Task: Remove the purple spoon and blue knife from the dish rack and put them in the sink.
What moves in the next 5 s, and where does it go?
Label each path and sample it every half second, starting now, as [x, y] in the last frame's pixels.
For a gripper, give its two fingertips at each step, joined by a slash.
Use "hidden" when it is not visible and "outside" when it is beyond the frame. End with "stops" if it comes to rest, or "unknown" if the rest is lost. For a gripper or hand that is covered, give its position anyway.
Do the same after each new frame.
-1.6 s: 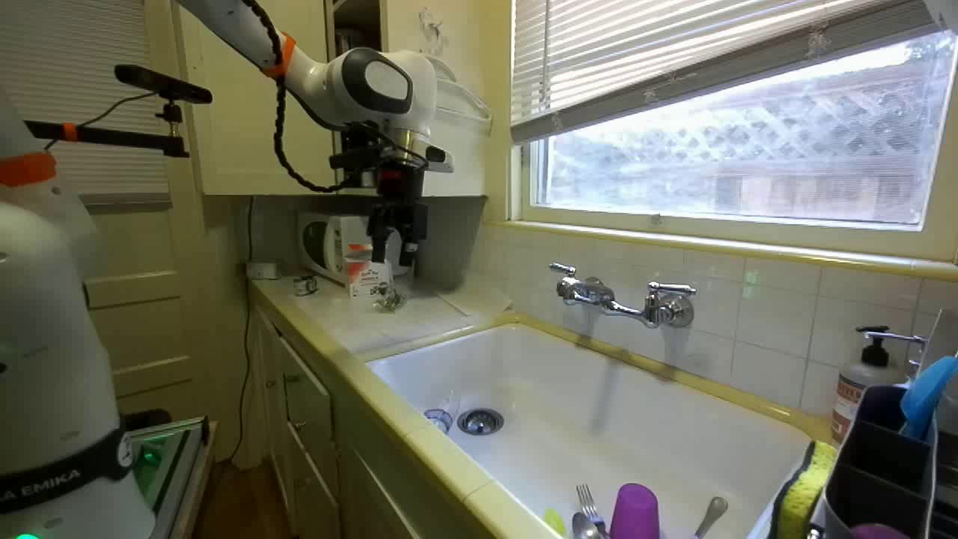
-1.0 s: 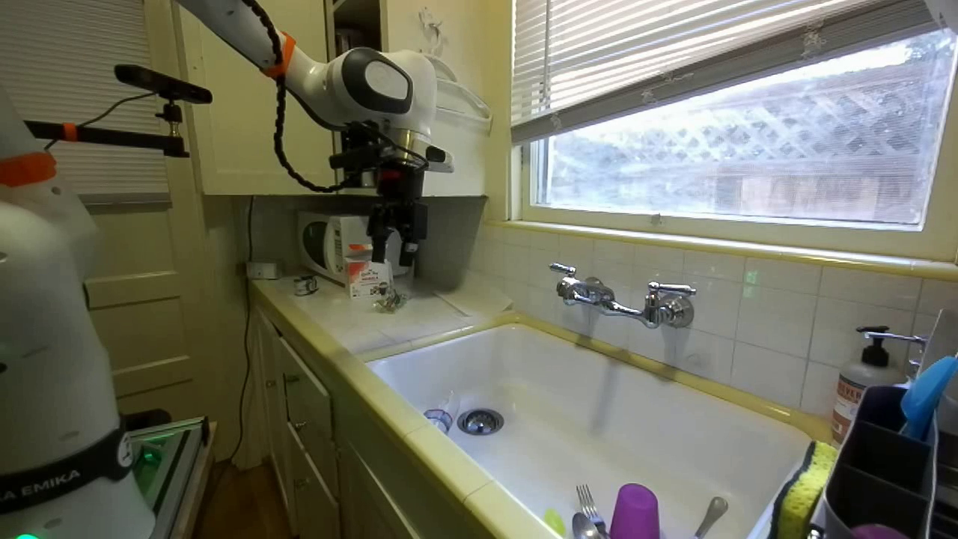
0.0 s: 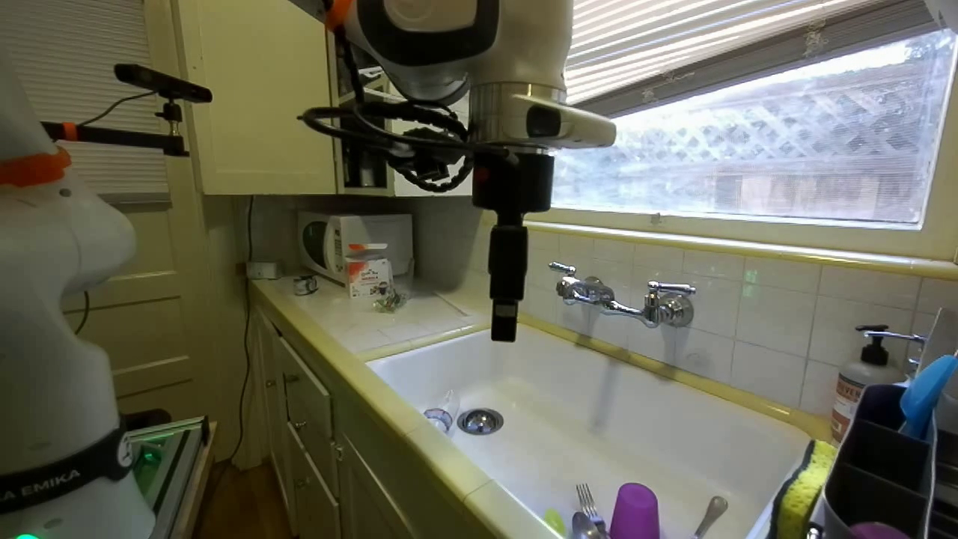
purple plastic spoon: [877, 533] [877, 533] [877, 533] [877, 533] hidden hidden hidden [876, 526] [837, 417] [723, 304] [636, 335]
gripper: [504, 341]/[504, 313] [636, 349]/[642, 310] [695, 363]/[713, 318] [820, 495]/[847, 411] outside/[865, 446] outside/[850, 493] outside/[894, 513] outside [913, 430]/[909, 421] [709, 239]/[707, 236] [647, 325]/[644, 322]

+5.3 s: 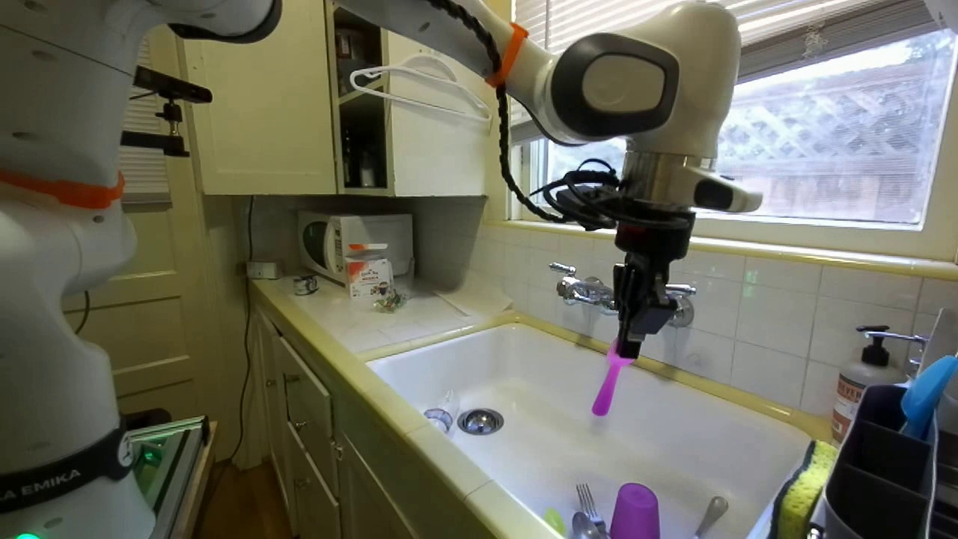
purple plastic spoon: [612, 376] [613, 390] [607, 405] [601, 456] [592, 499] [583, 512] [575, 526] [570, 533] stops
gripper: [626, 359]/[624, 356] [629, 368]/[627, 365] [626, 396]/[623, 393] [625, 449]/[622, 446] [624, 460]/[602, 439] [699, 407]/[638, 382] [709, 338]/[654, 324] [709, 380]/[665, 356] [761, 367]/[723, 346] [898, 380]/[855, 352] outside/[956, 344]

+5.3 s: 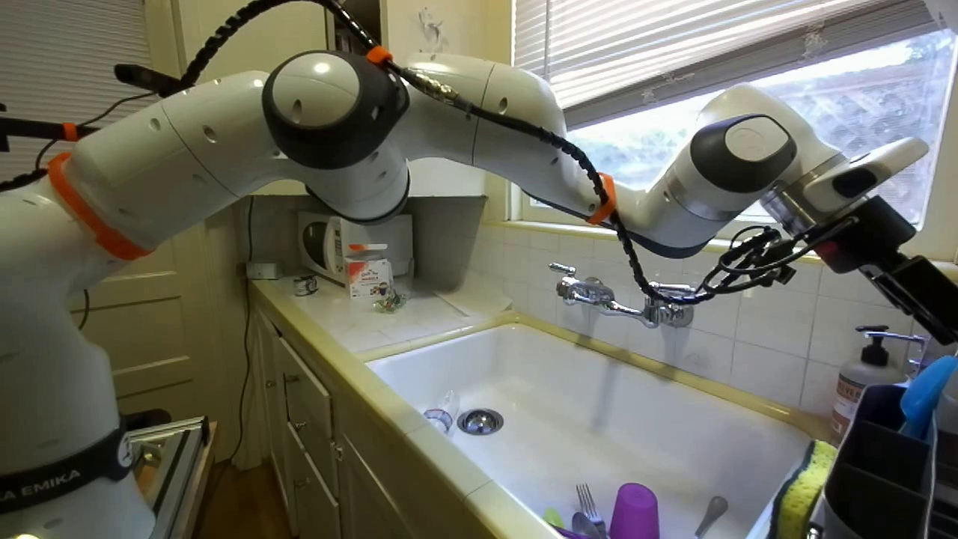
blue plastic knife: [921, 413] [920, 413] [919, 413] [916, 410] [915, 287] [816, 238] [706, 326] [626, 435] [586, 457] [596, 451] [621, 441]
gripper: outside/[956, 342] outside/[944, 351] [953, 387]/[929, 375] [942, 382]/[939, 380] [953, 246]/[951, 246] [849, 171]/[848, 171] [717, 302]/[717, 301] [659, 433]/[659, 432] [610, 456]/[610, 455] [641, 469]/[641, 468] [666, 434]/[666, 432]

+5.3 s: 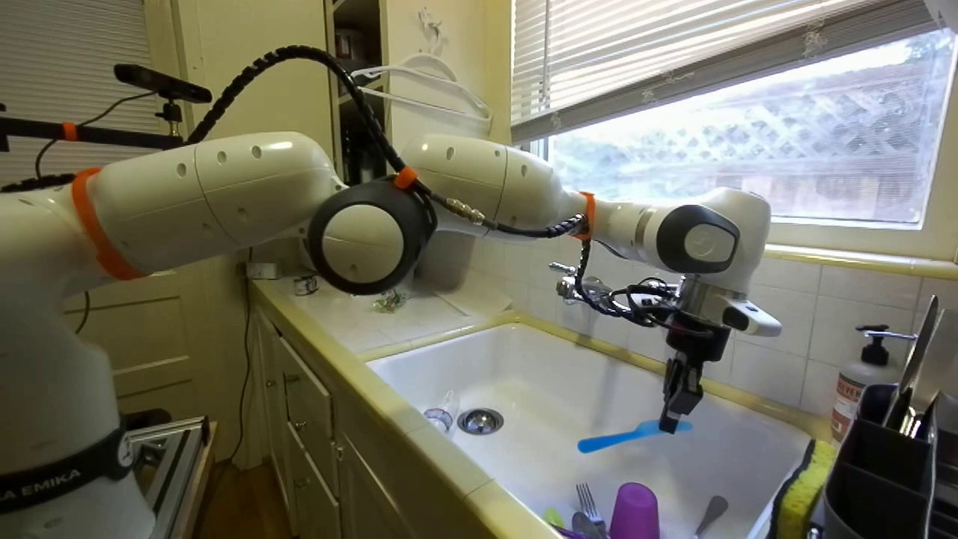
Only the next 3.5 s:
blue plastic knife: [635, 436] [636, 455] [626, 481] [615, 498] [604, 515] [594, 532] stops
gripper: [666, 433]/[666, 432] [668, 455]/[667, 454] [657, 484]/[657, 482] [656, 491]/[656, 490] [665, 511]/[669, 505] [681, 458]/[689, 439] [763, 371]/[743, 352] unknown

